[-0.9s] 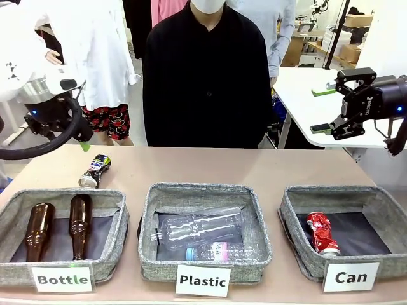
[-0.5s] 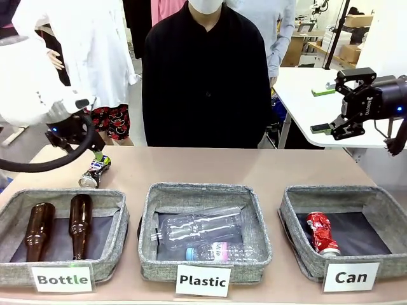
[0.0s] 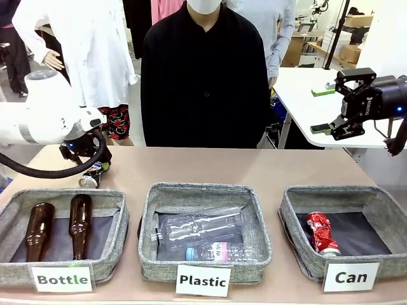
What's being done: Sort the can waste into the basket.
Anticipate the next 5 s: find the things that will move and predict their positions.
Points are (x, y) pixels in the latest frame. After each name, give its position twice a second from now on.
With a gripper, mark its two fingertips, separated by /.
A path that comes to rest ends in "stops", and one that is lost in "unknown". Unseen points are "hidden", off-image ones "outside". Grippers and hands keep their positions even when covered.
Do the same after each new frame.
crushed black and green can: (95, 172) (95, 172) (94, 172) (76, 175) (55, 179) (39, 181) (60, 170) (165, 164) (283, 176) (343, 189) (353, 196)
robot's left gripper: (106, 167)/(82, 165) (109, 173)/(85, 171) (98, 173)/(97, 173) (100, 168)/(91, 167) (98, 143)/(91, 140) (52, 199)/(55, 191) (60, 190)/(61, 183) (182, 174)/(181, 164) (306, 196)/(303, 187) (359, 201)/(351, 192) (359, 201)/(346, 185)
robot's right gripper: (312, 130)/(313, 95) (312, 130)/(313, 95) (312, 130)/(313, 95) (312, 130)/(313, 95) (312, 130)/(313, 95) (312, 130)/(313, 95) (312, 130)/(313, 95) (371, 158)/(359, 125) outside outside outside

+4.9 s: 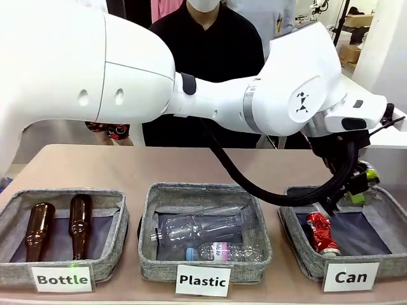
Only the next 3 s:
crushed black and green can: (347, 189) (374, 227) stops
robot's left gripper: (363, 202)/(342, 178) (360, 205)/(341, 182) (353, 201)/(333, 177) (306, 165)/(280, 159) (186, 126)/(170, 144) (69, 143)/(72, 170) (82, 146)/(81, 173)
robot's right gripper: outside outside outside outside (308, 189)/(296, 158) (320, 154)/(324, 114) (308, 163)/(309, 124)

